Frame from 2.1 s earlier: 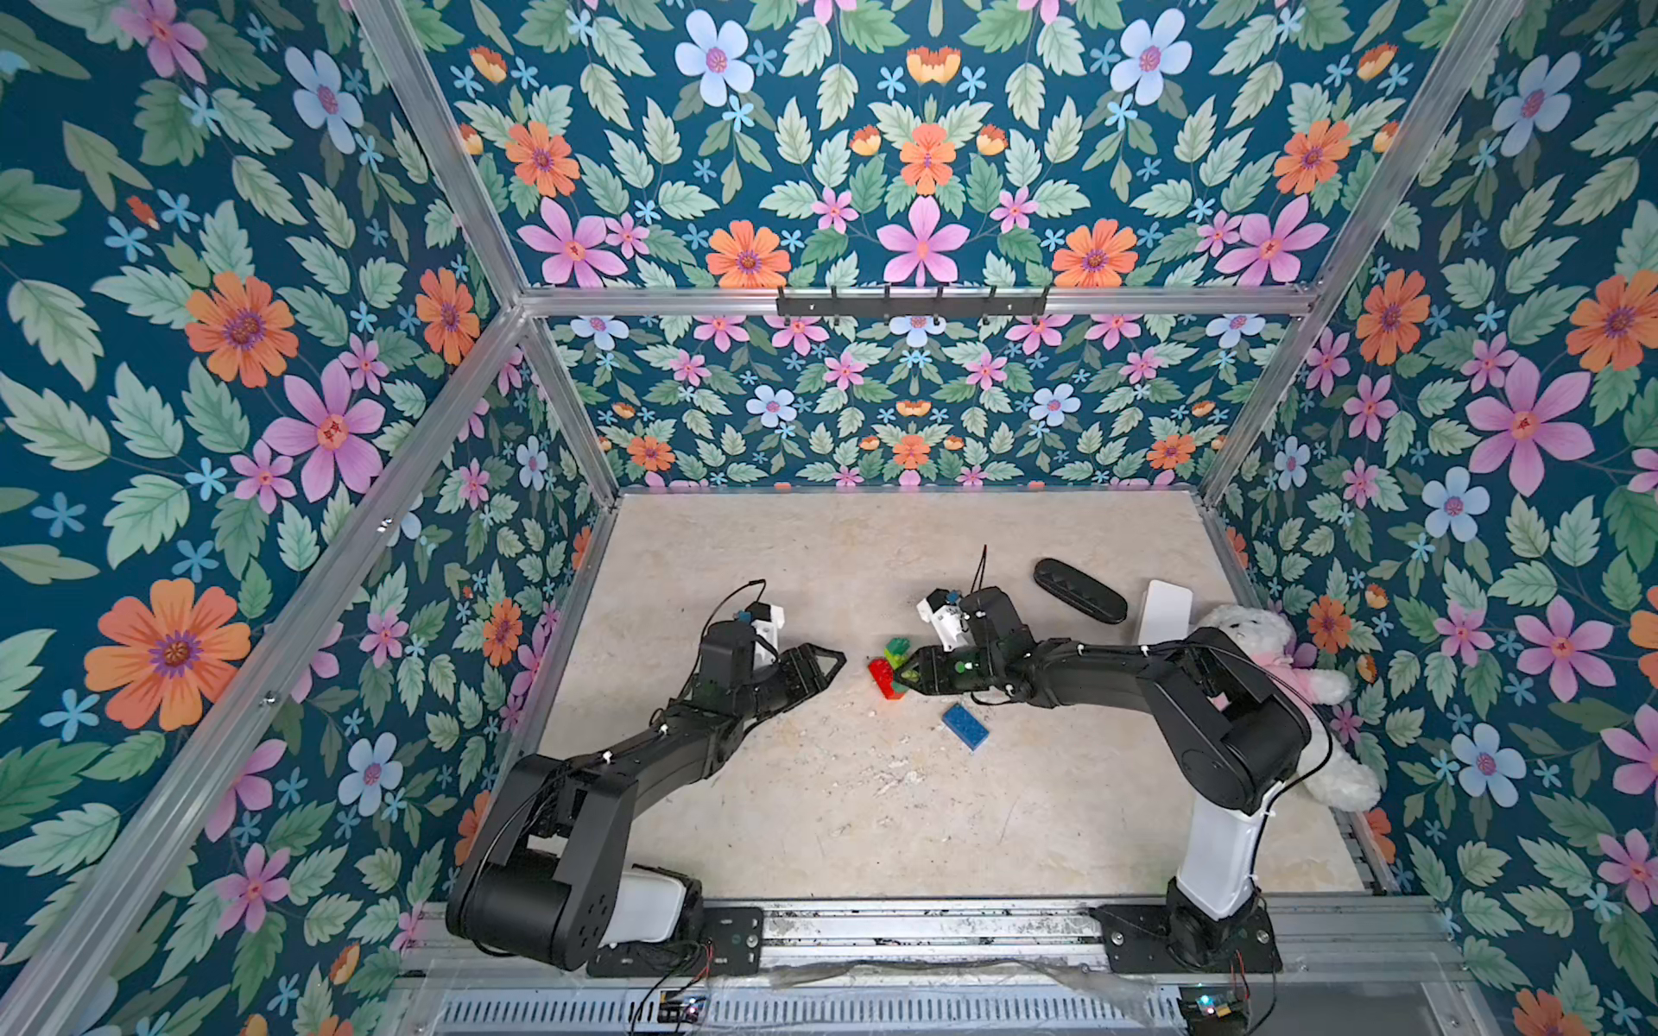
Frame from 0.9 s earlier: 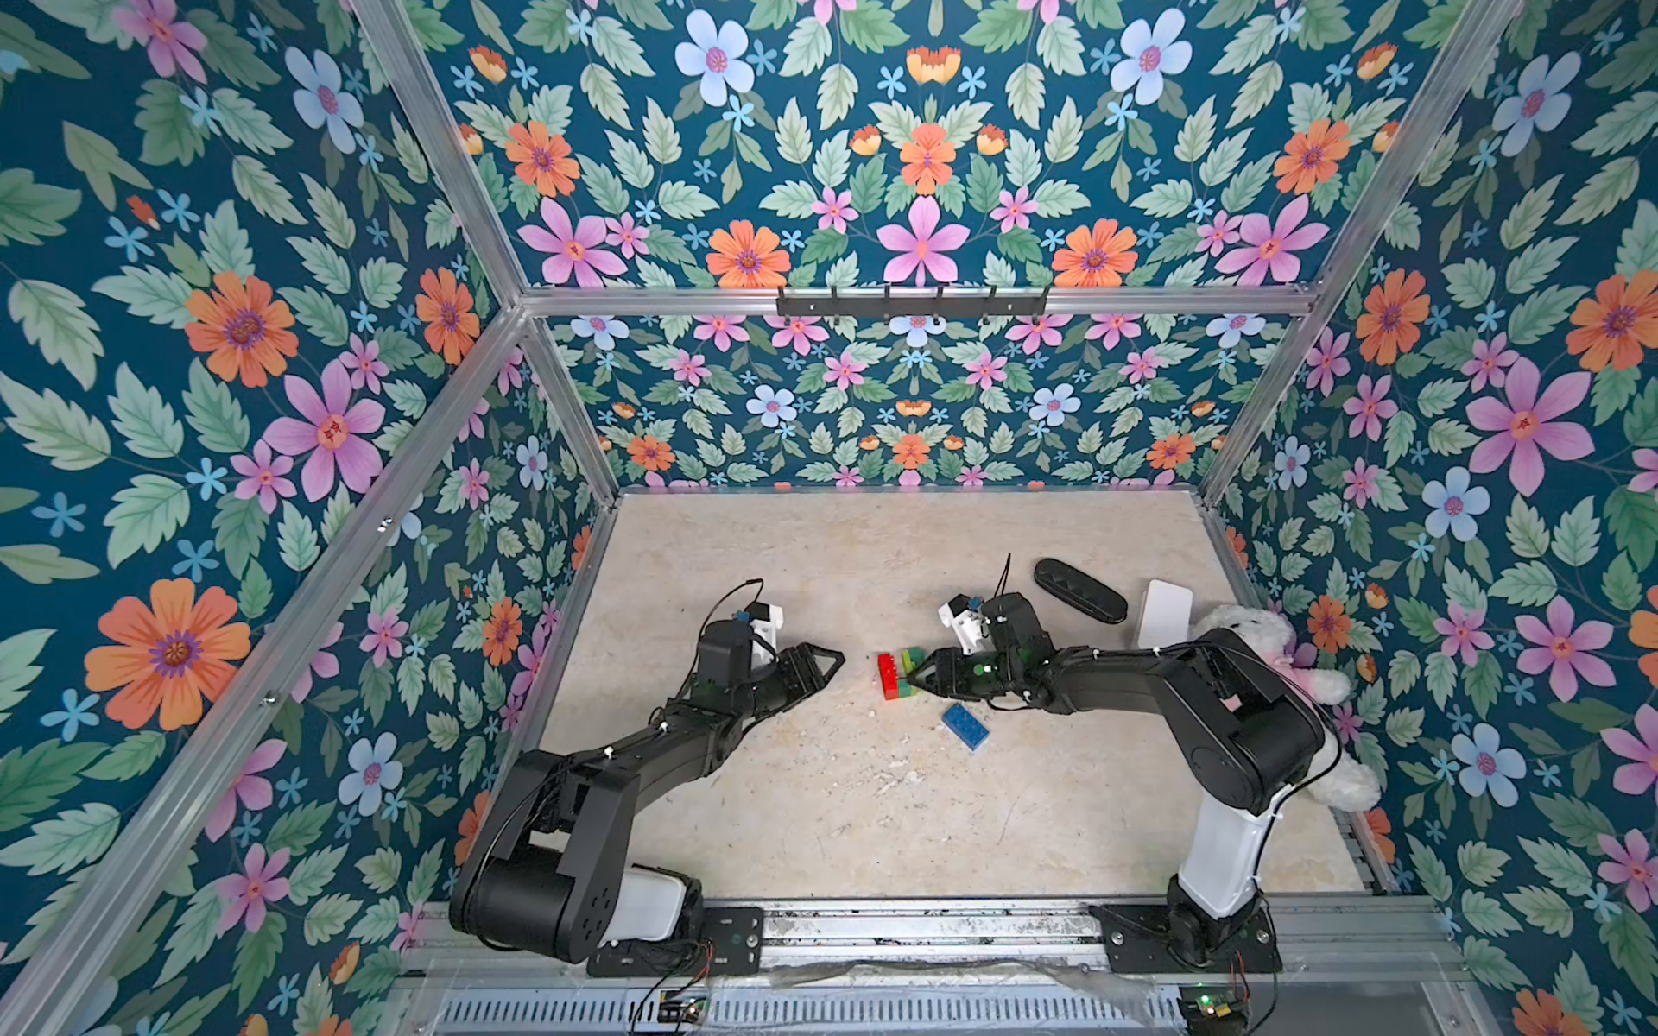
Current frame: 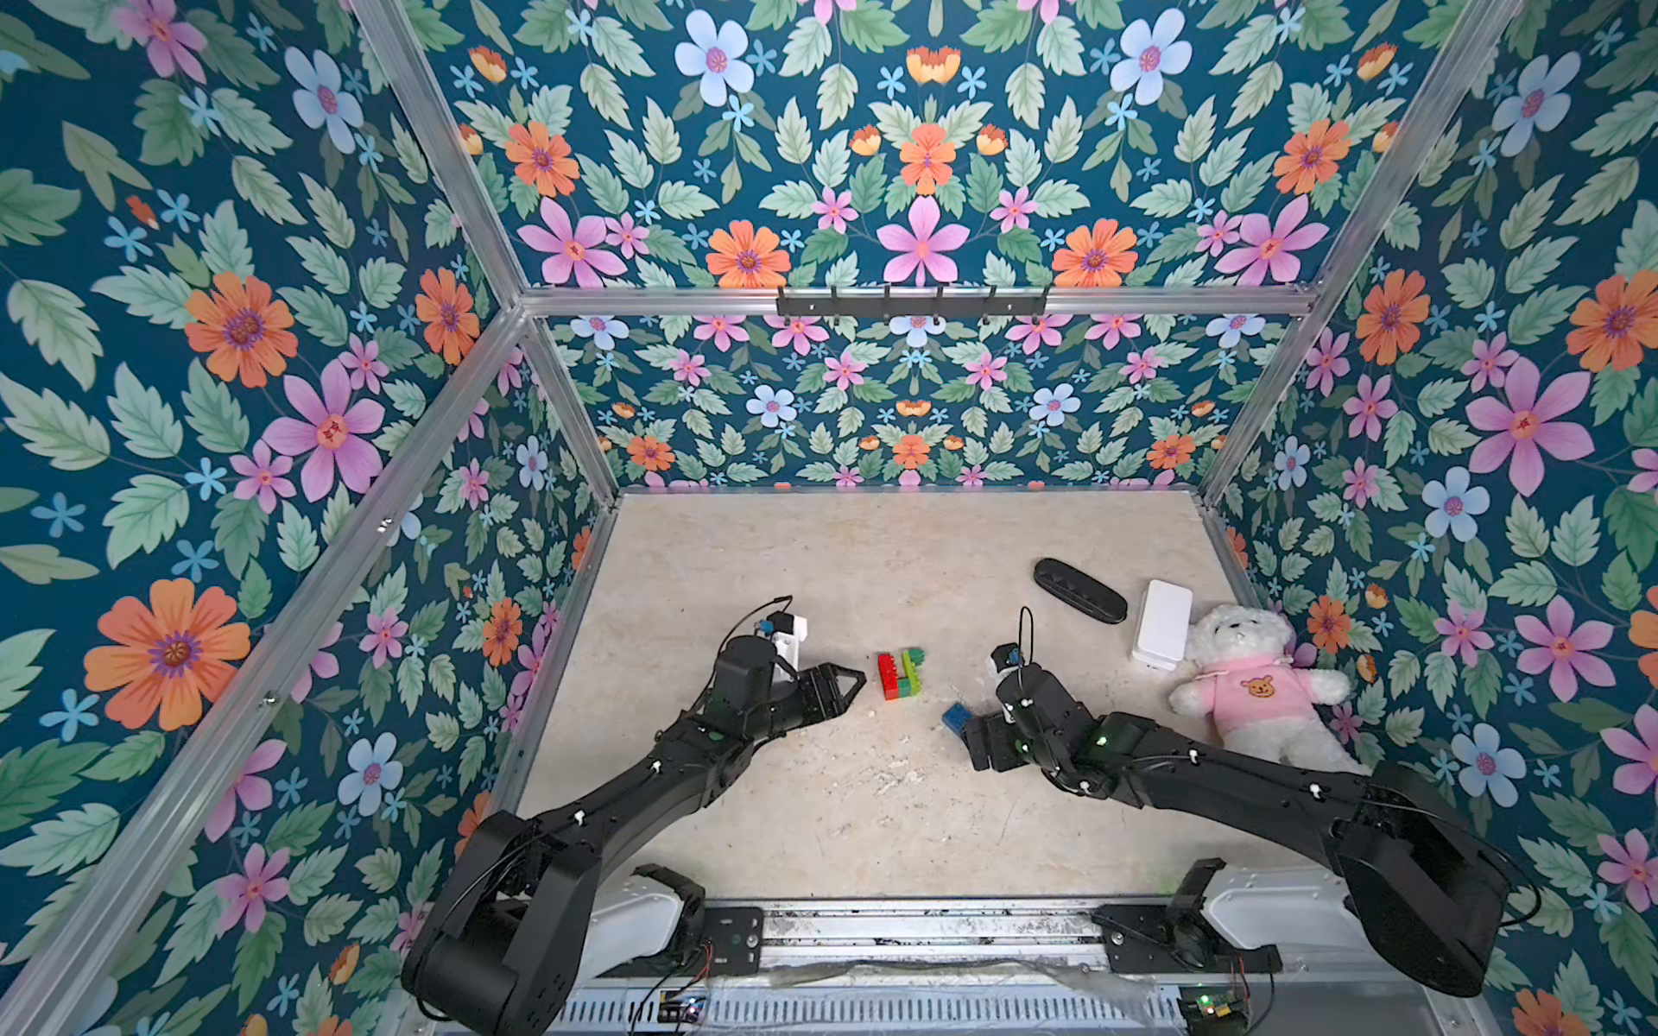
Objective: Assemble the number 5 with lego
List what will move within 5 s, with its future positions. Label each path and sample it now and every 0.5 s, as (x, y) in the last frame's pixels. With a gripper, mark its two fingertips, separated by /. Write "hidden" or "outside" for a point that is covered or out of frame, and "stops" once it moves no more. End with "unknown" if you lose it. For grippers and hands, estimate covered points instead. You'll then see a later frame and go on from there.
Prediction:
blue lego brick: (964, 725) (964, 725) hidden hidden hidden (960, 688) (946, 681) (946, 677) (946, 672) (940, 660) (938, 658)
left gripper: (865, 673)/(865, 681) (873, 692)/(870, 699) (870, 692)/(870, 699) (870, 693)/(870, 701) (872, 681)/(872, 689) (889, 677)/(889, 684) (934, 686)/(934, 694) (949, 677)/(949, 685) stops
right gripper: (964, 728)/(977, 761) (948, 710)/(964, 746) (943, 720)/(958, 756) (938, 712)/(954, 750) (945, 700)/(963, 734) (940, 668)/(947, 678) (930, 660)/(933, 668) (930, 654)/(933, 661) (935, 655)/(938, 663) (952, 665)/(952, 673) (946, 675)/(946, 683)

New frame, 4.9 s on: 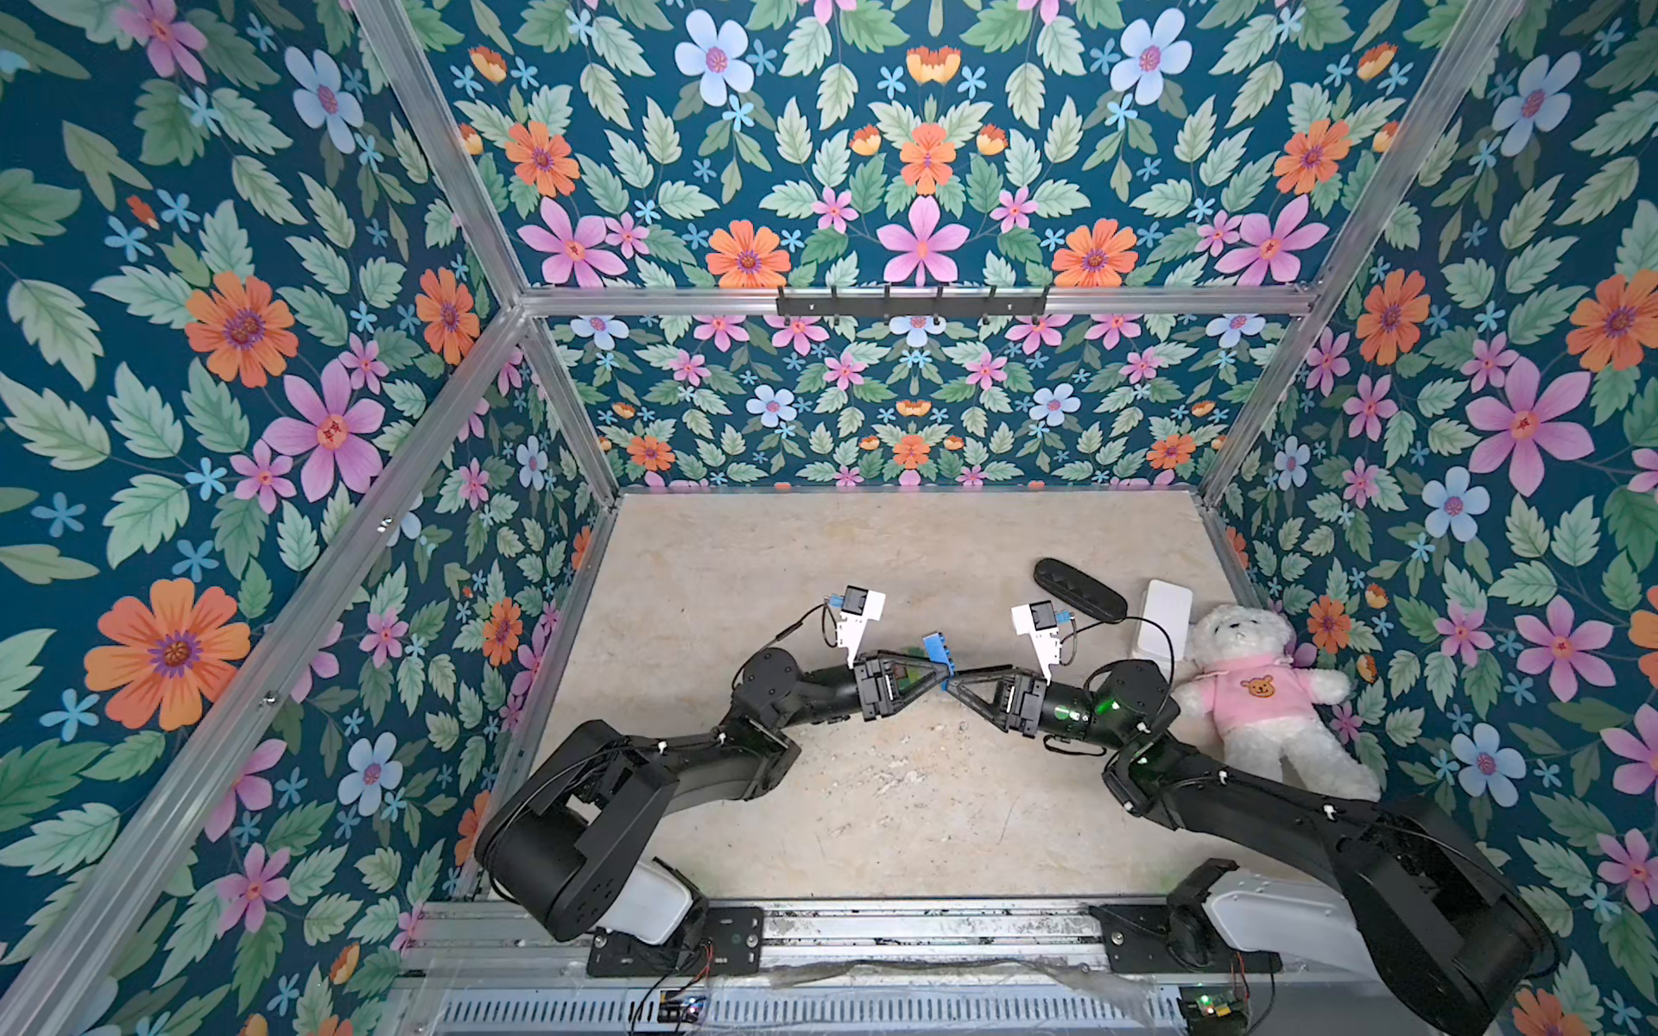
left gripper: (946, 666)/(946, 673) (948, 666)/(948, 673) (950, 664)/(950, 671) (926, 649)/(928, 658) (904, 664)/(905, 674) (889, 671)/(889, 682) (890, 660)/(890, 669) stops

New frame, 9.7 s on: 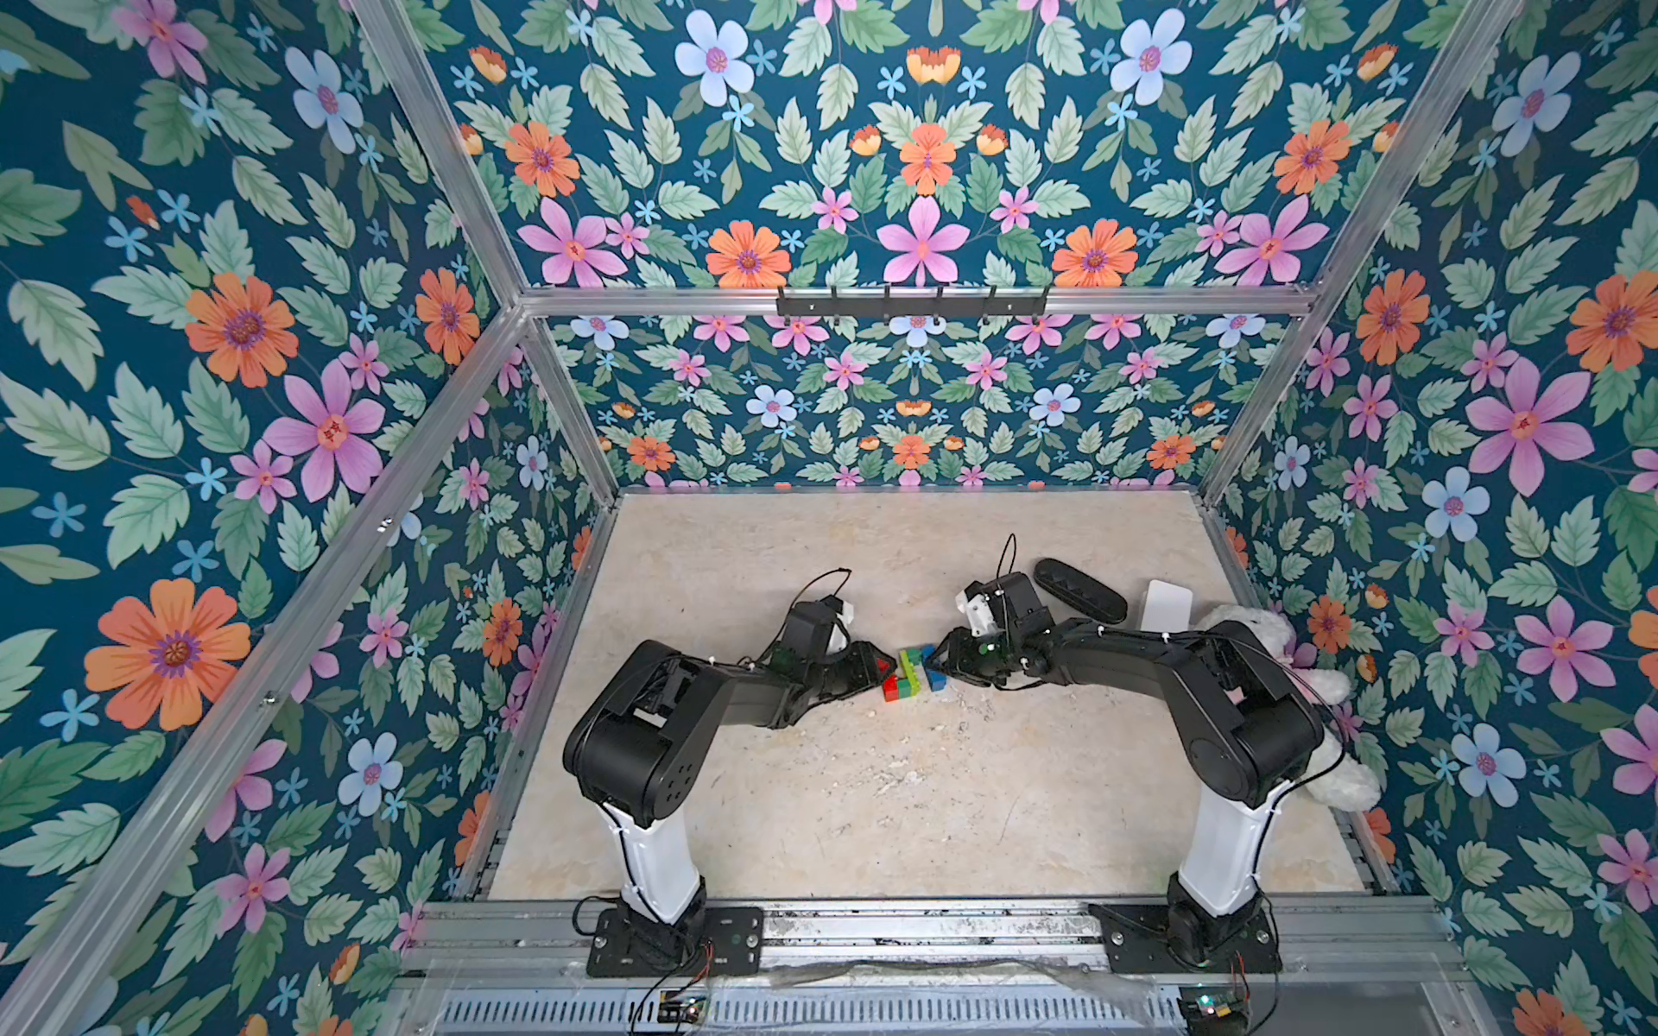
left gripper: (896, 658)/(896, 666) (897, 656)/(897, 663) (899, 654)/(899, 661) (897, 655)/(897, 662) (896, 655)/(896, 663) (893, 656)/(893, 667) (883, 669)/(883, 685) (895, 669)/(895, 685) (902, 648)/(899, 664) (909, 627)/(904, 642) (910, 631)/(904, 647)

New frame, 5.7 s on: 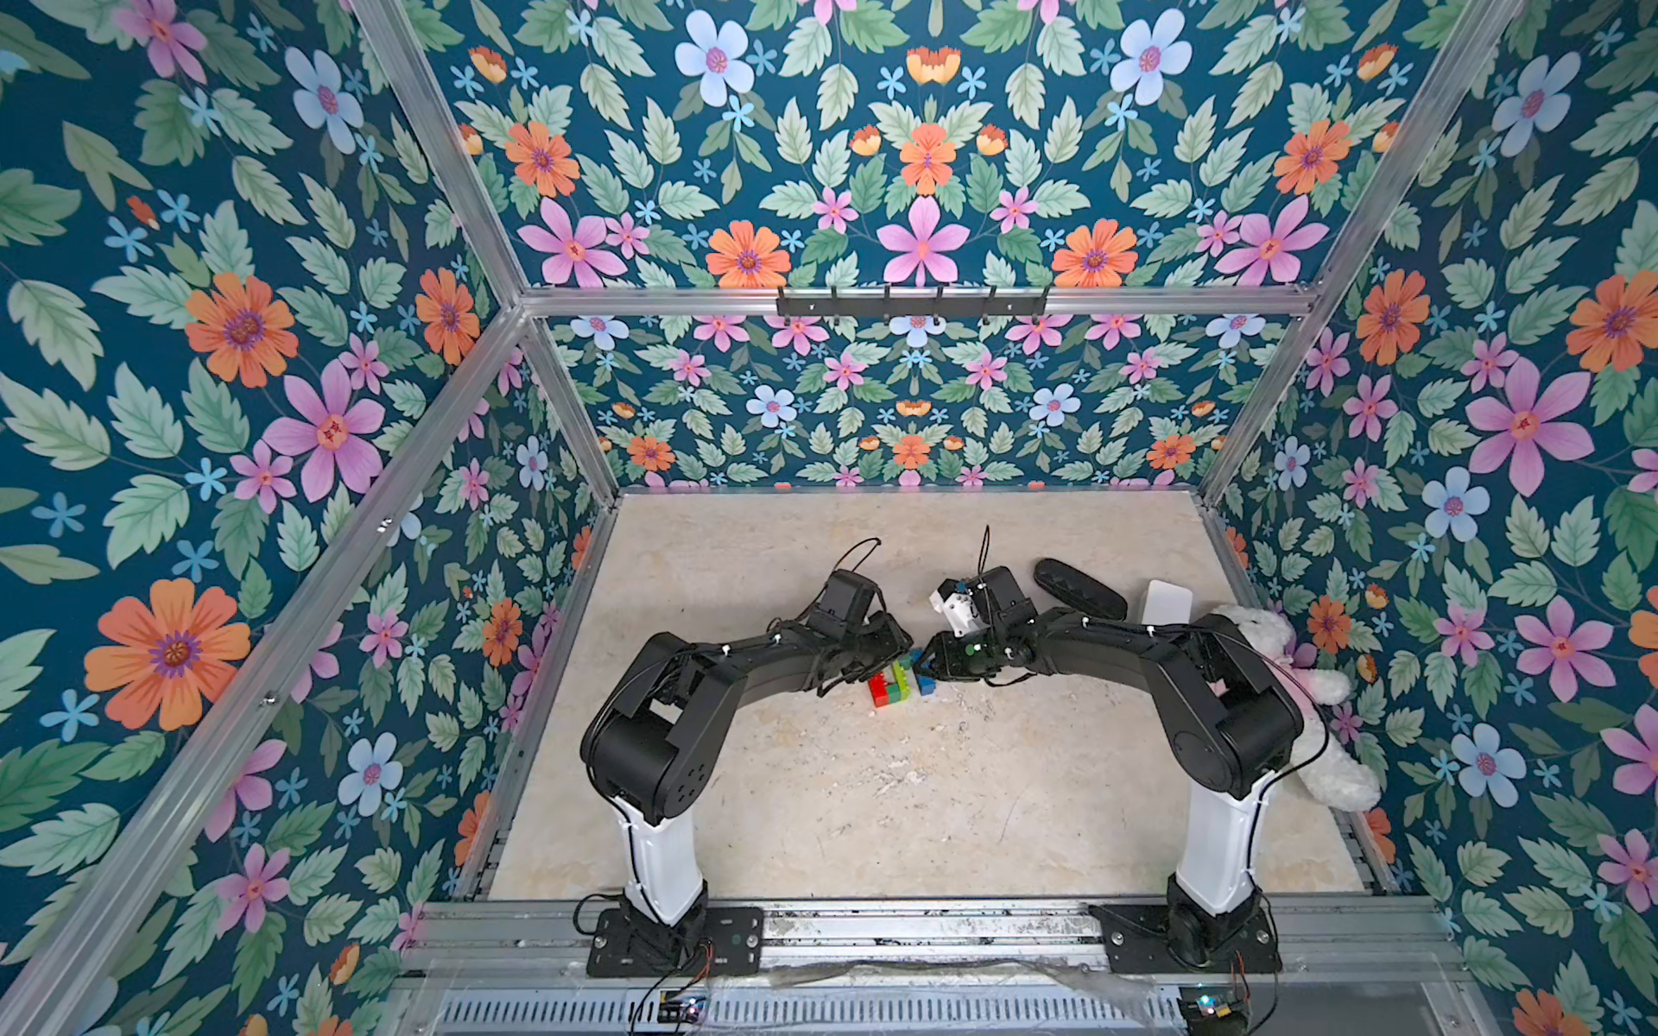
left gripper: (912, 637)/(904, 653) (909, 643)/(893, 663) (906, 648)/(882, 673) (904, 653)/(873, 681) (902, 655)/(871, 683) (898, 657)/(867, 685) stops

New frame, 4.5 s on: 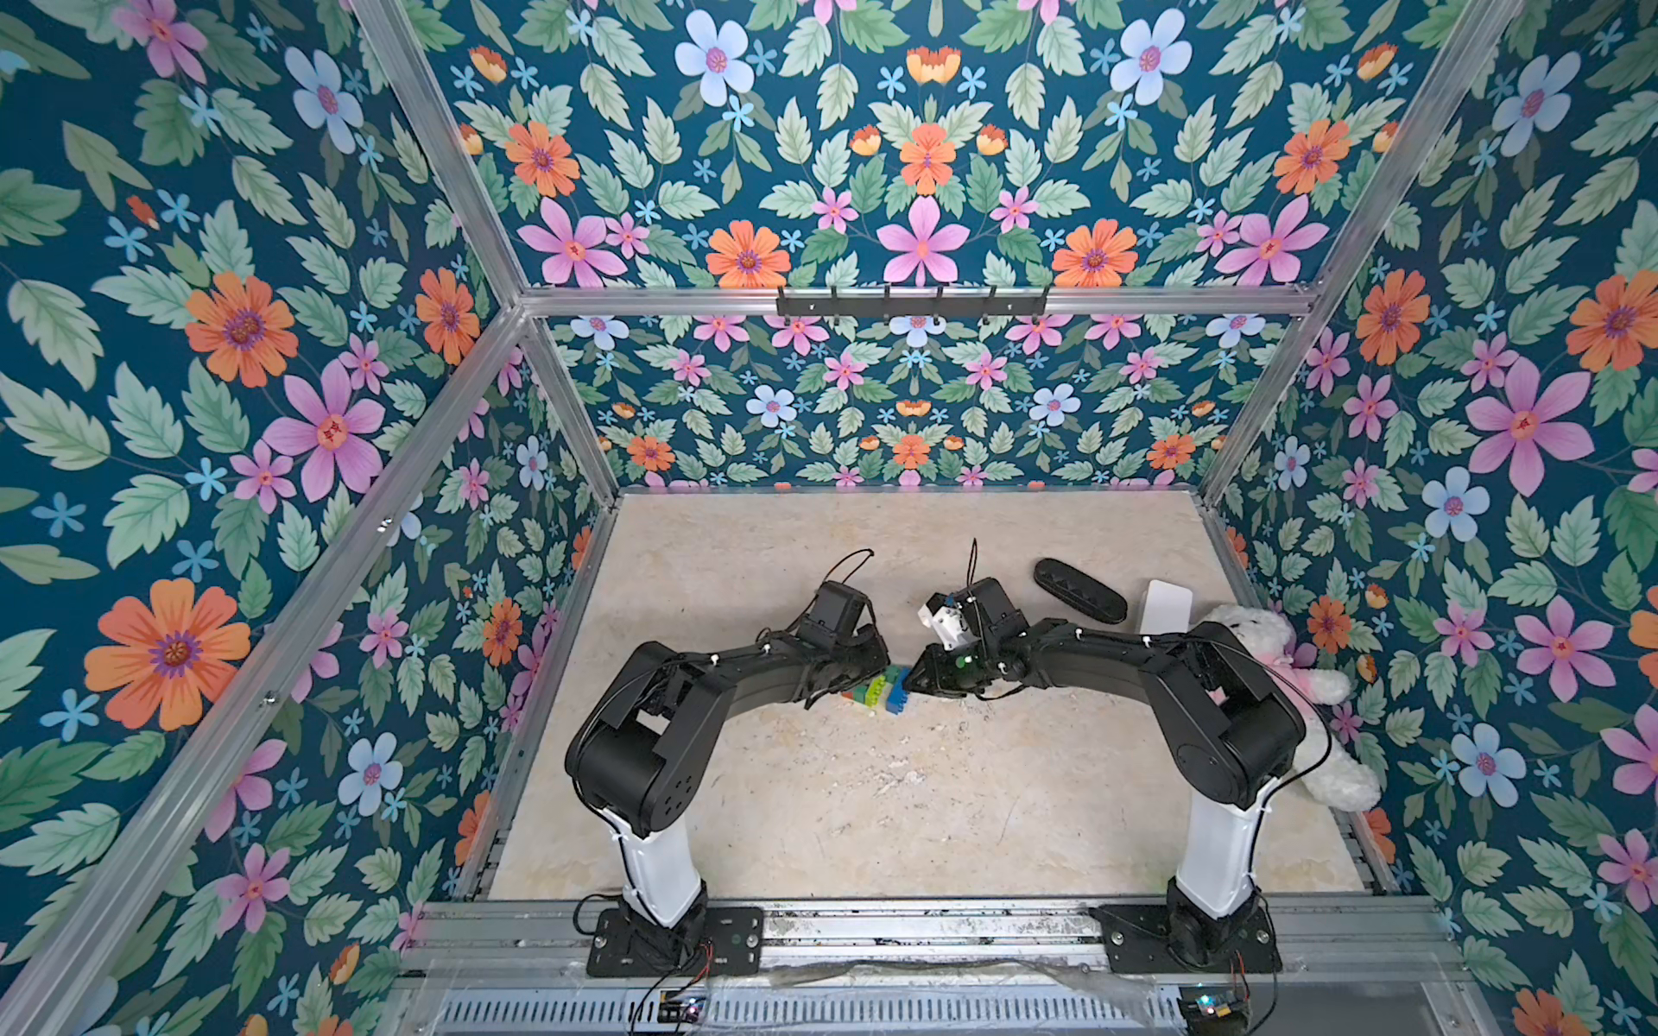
red and green lego assembly: (868, 684) (868, 684) (868, 684) (865, 681) (864, 681) (863, 681) (863, 681) (863, 681) (875, 681) (898, 680) (921, 679)
blue lego brick: (899, 689) (896, 689) (894, 689) (891, 689) (891, 689) (891, 689) (891, 689) (893, 687) (908, 682) (921, 670) (928, 656)
left gripper: (886, 660)/(858, 684) (886, 660)/(858, 684) (886, 660)/(858, 684) (886, 658)/(858, 681) (878, 644)/(858, 665) (869, 630)/(858, 648) (844, 665)/(837, 681) (839, 681)/(834, 698) (860, 696)/(856, 712) (892, 705)/(888, 721) (927, 701)/(922, 719)
right gripper: (901, 681)/(904, 692) (899, 681)/(903, 692) (896, 681)/(901, 692) (896, 681)/(899, 692) (906, 685)/(908, 694) (915, 688)/(918, 696) (921, 698)/(923, 705) (904, 724)/(906, 731) (910, 733)/(912, 741) (941, 728)/(943, 736) (973, 725)/(974, 733)

